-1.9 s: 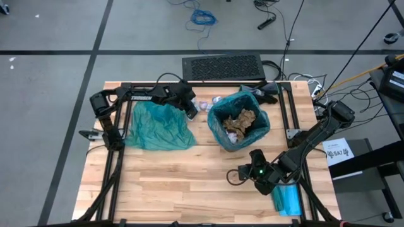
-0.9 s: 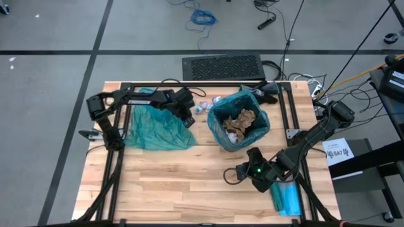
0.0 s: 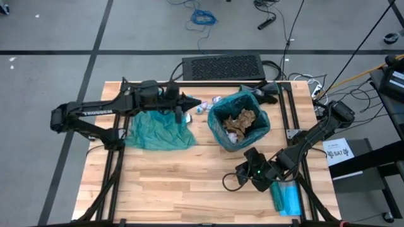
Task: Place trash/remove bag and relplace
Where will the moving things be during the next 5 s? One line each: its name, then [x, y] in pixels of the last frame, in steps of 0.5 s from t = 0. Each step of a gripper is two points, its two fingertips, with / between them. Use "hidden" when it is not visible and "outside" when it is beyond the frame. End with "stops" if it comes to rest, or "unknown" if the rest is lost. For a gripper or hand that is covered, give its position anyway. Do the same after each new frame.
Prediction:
blue and white paper wad: [191, 100] hidden hidden [191, 100] [191, 100] [191, 100] [191, 101] [191, 103] [201, 84] [223, 100] [227, 125]
robot's left gripper: [201, 102]/[201, 102] [220, 109]/[220, 110] [222, 117]/[222, 120] [200, 84]/[202, 87] [194, 87]/[197, 89] [188, 96]/[191, 98] [191, 101]/[192, 102] [189, 102]/[189, 102] [193, 86]/[193, 86] [221, 98]/[221, 98] [228, 120]/[229, 122]
robot's right gripper: [236, 167]/[236, 167] [233, 166]/[233, 166] [231, 163]/[231, 163] [231, 160]/[231, 160] [229, 157]/[229, 157] stops

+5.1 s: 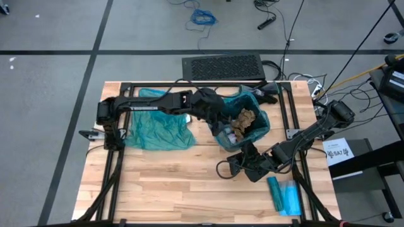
pale blue paper ball: hidden hidden hidden hidden hidden hidden hidden hidden hidden [202, 95] [213, 107]
robot's left gripper: [228, 120]/[229, 123] [217, 92]/[218, 95] [194, 95]/[196, 97] [195, 109]/[197, 111] [198, 108]/[200, 110] [198, 102]/[201, 107] [197, 105]/[200, 109] [197, 111]/[198, 112] [187, 104]/[188, 104] [195, 94]/[195, 94] [219, 108]/[219, 109]

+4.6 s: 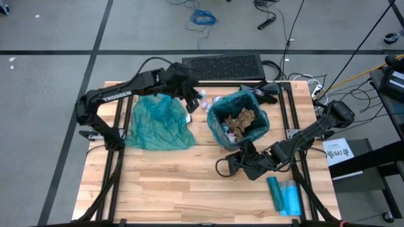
pale blue paper ball: [202, 95] [216, 110] [230, 126] [232, 129] stops
robot's left gripper: [201, 96]/[201, 96] [221, 112]/[221, 113] [231, 113]/[231, 118] [216, 91]/[218, 96] [202, 78]/[204, 82] [196, 91]/[198, 94] [202, 98]/[203, 102] [203, 99]/[204, 104] [199, 104]/[200, 105] [195, 101]/[195, 101] [199, 103]/[199, 104]
robot's right gripper: [226, 157]/[226, 157] [229, 167]/[229, 167] [239, 178]/[239, 178] [240, 175]/[240, 175] [239, 173]/[239, 173] [238, 168]/[238, 168] [235, 164]/[235, 164] stops

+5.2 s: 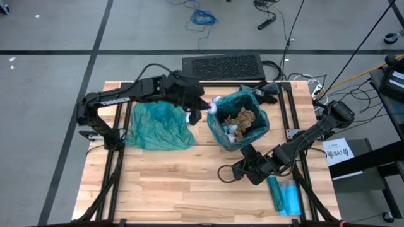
pink paper ball: [212, 108] [234, 114] [228, 131] stops
robot's left gripper: [210, 107]/[210, 107] [232, 112]/[232, 114] [229, 113]/[230, 117] [197, 100]/[199, 104] [189, 109]/[191, 113] [187, 115]/[189, 119] [191, 115]/[192, 118] [195, 115]/[196, 118] [192, 120]/[192, 120] [192, 118]/[192, 118] [197, 113]/[197, 113]
robot's right gripper: [233, 165]/[233, 165] [232, 166]/[232, 166] [231, 166]/[231, 166] [231, 165]/[231, 165] [230, 162]/[230, 162] [229, 162]/[229, 162] [229, 160]/[229, 160] [227, 161]/[227, 161] stops

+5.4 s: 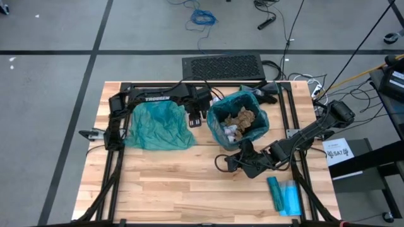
trash bin with teal liner: [238, 120] [238, 120] [238, 120] [238, 120] [238, 120] [238, 120] [238, 120] [238, 120] [238, 120] [234, 119] [219, 111]
pale blue paper ball: [232, 129] [232, 129] [232, 129] [232, 129] [232, 129] [232, 129] [232, 129] [232, 129] [232, 129] [229, 127] [213, 118]
pink paper ball: [228, 131] [228, 131] [228, 131] [228, 131] [228, 131] [228, 131] [228, 131] [228, 131] [228, 131] [224, 129] [207, 120]
small white wrapper: hidden hidden hidden hidden [220, 101] [227, 104] [228, 116] [226, 121] [224, 119] [220, 117] [206, 108]
robot's left gripper: [196, 111]/[197, 116] [198, 118]/[198, 123] [188, 123]/[188, 124] [184, 108]/[184, 108] [211, 105]/[211, 105] [231, 106]/[231, 109] [232, 108]/[232, 113] [231, 109]/[231, 114] [205, 108]/[205, 113] [178, 117]/[178, 120] [178, 126]/[180, 130]
robot's right gripper: [225, 158]/[225, 158] [225, 158]/[225, 158] [226, 158]/[226, 158] [226, 158]/[226, 158] [226, 158]/[226, 158] [225, 158]/[225, 158] [233, 166]/[233, 166] [256, 168]/[256, 168] [271, 147]/[271, 147] [263, 127]/[263, 127] [245, 118]/[245, 118]

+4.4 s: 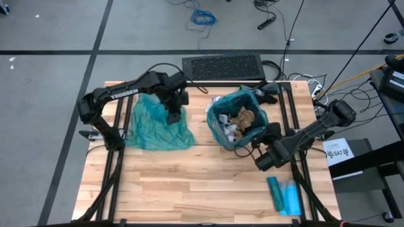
trash bin with teal liner: [237, 120] [222, 113] [204, 108] [194, 111] [193, 110] [195, 109] [195, 108] [193, 103] [190, 96] stops
pale blue paper ball: [232, 129] [217, 120] [199, 114] [191, 117] [190, 117] [190, 116] [190, 115] [189, 110] [186, 101] stops
pink paper ball: [227, 131] [210, 122] [192, 117] [187, 120] [185, 121] [184, 120] [184, 119] [182, 113] [179, 103] stops
small white wrapper: [223, 119] [209, 110] [192, 105] [183, 110] [182, 110] [183, 109] [183, 108] [182, 102] [181, 93] stops
robot's left gripper: [180, 114]/[181, 118] [179, 124]/[181, 127] [178, 138]/[180, 141] [187, 142]/[190, 145] [179, 141]/[182, 145] [171, 147]/[174, 151] [181, 164]/[183, 168] [201, 151]/[202, 154] [189, 144]/[191, 148] [193, 157]/[195, 161] [195, 158]/[196, 161]
robot's right gripper: [266, 130]/[266, 130] [247, 121]/[247, 121] [226, 110]/[226, 110] [213, 114]/[213, 114] [217, 110]/[217, 110] [223, 114]/[223, 114] [243, 114]/[243, 114] [248, 126]/[248, 126] [246, 138]/[246, 138] [242, 135]/[242, 135] [242, 133]/[242, 133]

